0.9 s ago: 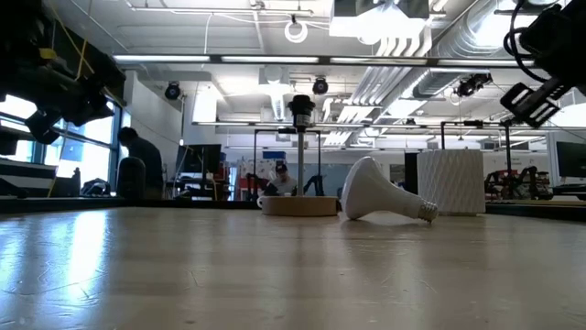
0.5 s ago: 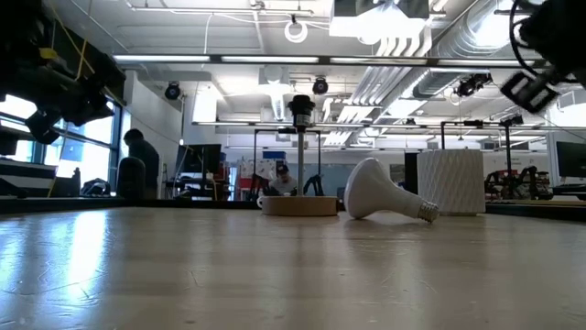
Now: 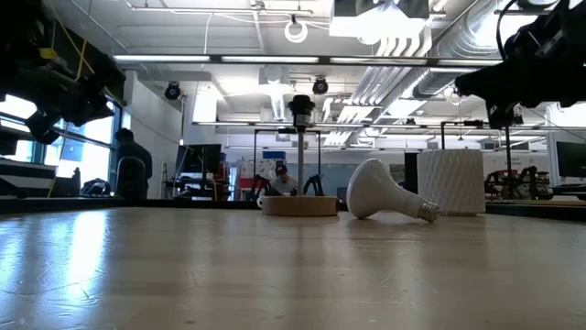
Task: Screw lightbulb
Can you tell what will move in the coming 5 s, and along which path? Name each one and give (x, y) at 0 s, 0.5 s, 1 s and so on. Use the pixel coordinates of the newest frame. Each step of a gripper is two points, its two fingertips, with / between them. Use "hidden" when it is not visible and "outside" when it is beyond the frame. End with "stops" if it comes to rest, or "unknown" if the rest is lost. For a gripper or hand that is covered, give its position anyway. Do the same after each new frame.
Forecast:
white lightbulb: (386, 192) (384, 192) (385, 192) (387, 191) (399, 189) (461, 187) (533, 190) (548, 191) (548, 192) (542, 192) (512, 192)
robot's left gripper: (113, 110)/(113, 110) (113, 110)/(113, 110) (113, 110)/(113, 110) (115, 107)/(115, 107) (117, 112)/(117, 112) (161, 78)/(161, 78) (133, 67)/(133, 67) (125, 65)/(125, 65) stops

